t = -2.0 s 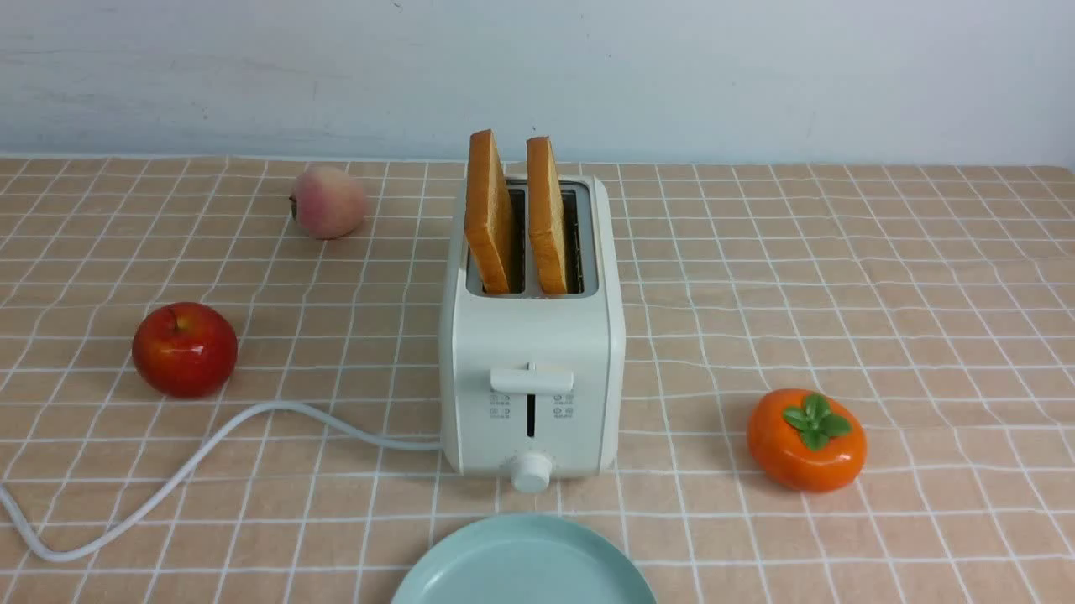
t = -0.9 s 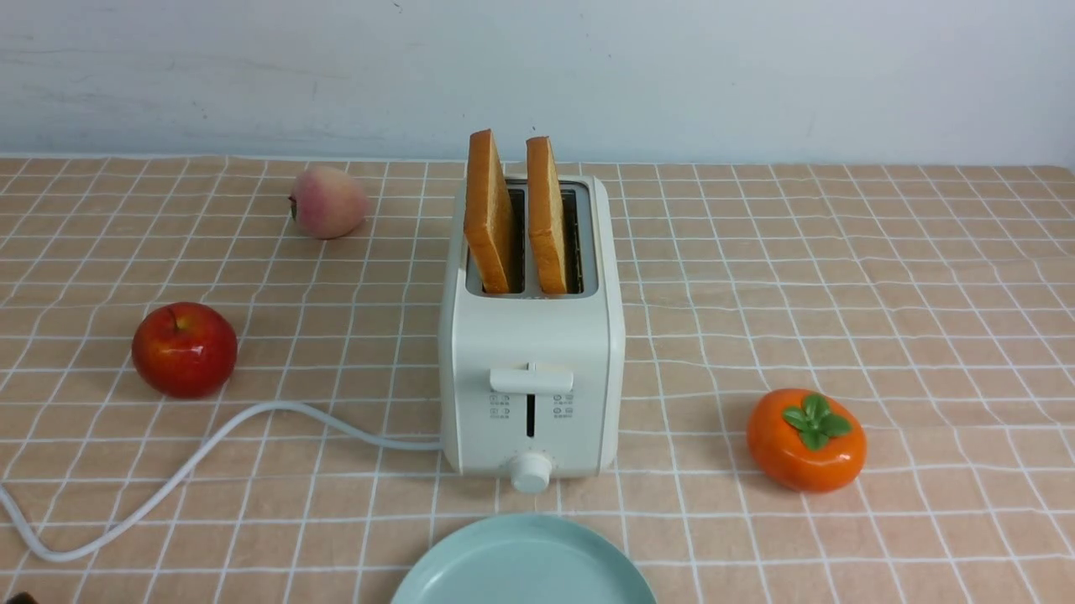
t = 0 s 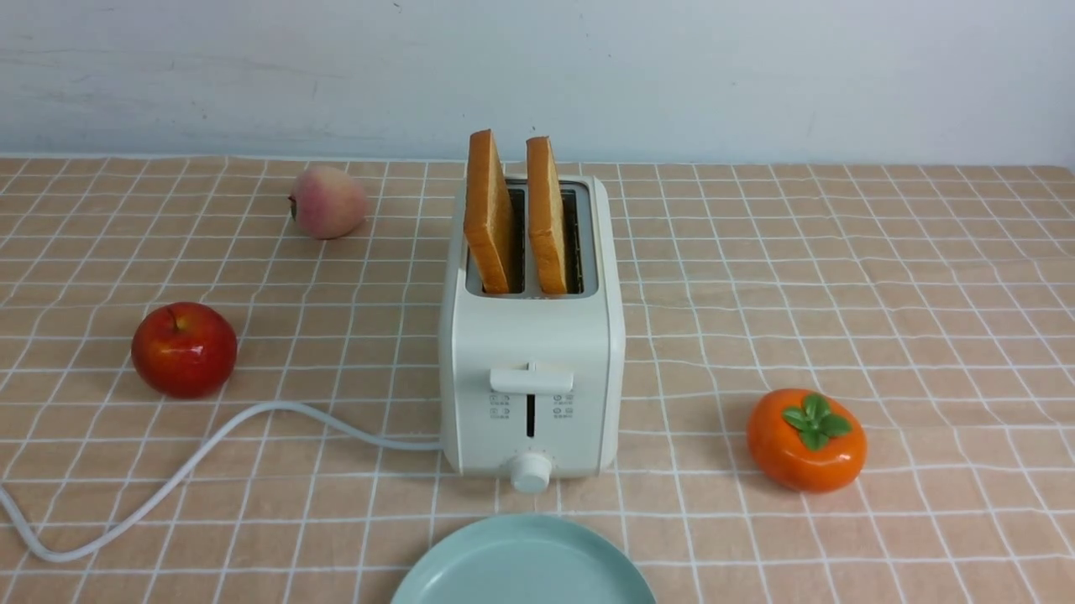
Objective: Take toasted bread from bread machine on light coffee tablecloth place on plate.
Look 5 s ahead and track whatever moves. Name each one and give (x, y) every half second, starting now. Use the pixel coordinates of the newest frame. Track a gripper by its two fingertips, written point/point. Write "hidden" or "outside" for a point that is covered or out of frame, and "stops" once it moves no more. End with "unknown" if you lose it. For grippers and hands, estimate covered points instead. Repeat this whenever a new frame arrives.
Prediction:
toasted bread slice: (489, 213) (489, 213) (489, 213) (489, 213) (489, 213) (487, 200) (484, 197) (505, 445) (524, 539) (544, 593) (543, 602)
robot's left gripper: outside outside outside (179, 354)/(179, 354) (437, 184)/(446, 183) (463, 205)/(517, 208) (435, 35)/(444, 35) (425, 356)/(435, 355) (499, 602)/(506, 602) outside (376, 602)/outside
robot's right gripper: outside outside outside outside outside outside outside outside outside outside (1041, 423)/(1056, 423)

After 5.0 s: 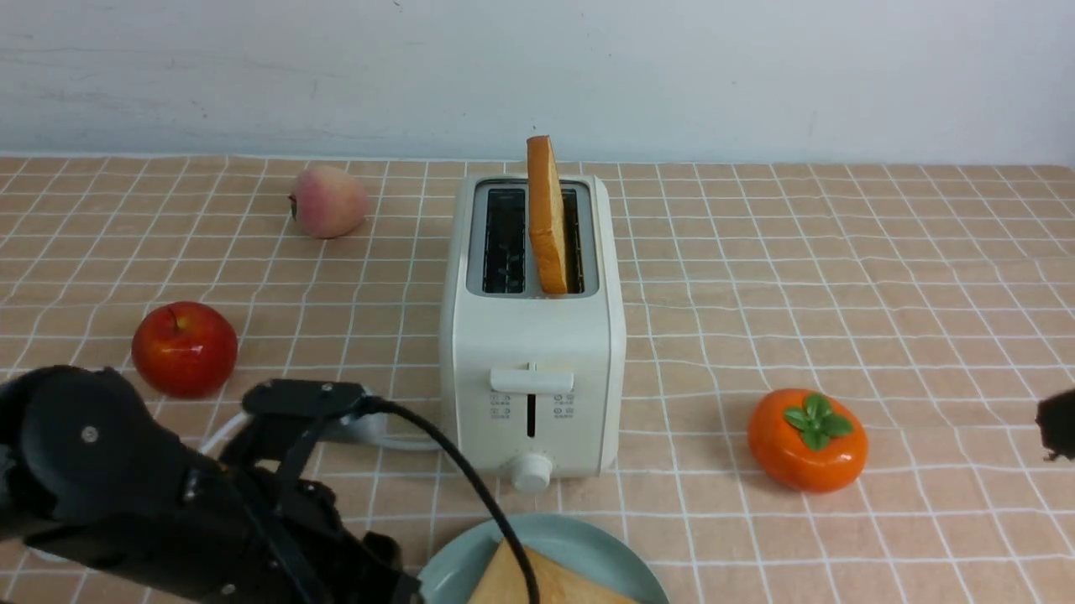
toasted bread slice: (546, 216) (546, 216) (573, 178) (606, 130) (624, 243) (565, 484) (521, 581) (533, 593) (546, 602) stops
robot's left gripper: (376, 602)/outside (157, 505)/(157, 505) outside outside outside outside outside outside outside (64, 573)/(64, 573) (64, 549)/(65, 549)
robot's right gripper: (1041, 423)/(1056, 423) (711, 332)/(736, 331) (526, 216)/(601, 208) (561, 197)/(573, 194) (688, 30)/(706, 26) (574, 573)/(585, 567) (528, 584)/(539, 580) outside/(571, 590) (681, 447)/(728, 430) outside outside

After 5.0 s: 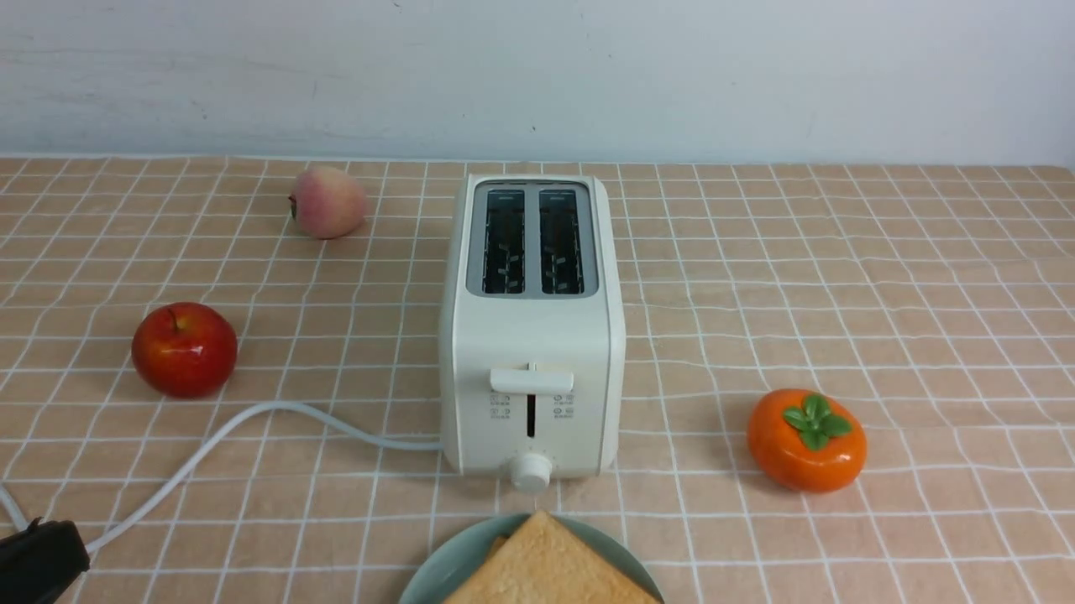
robot's left gripper: (64, 549)/(65, 549) (64, 548)/(64, 548) (54, 549)/(56, 550) outside outside stops

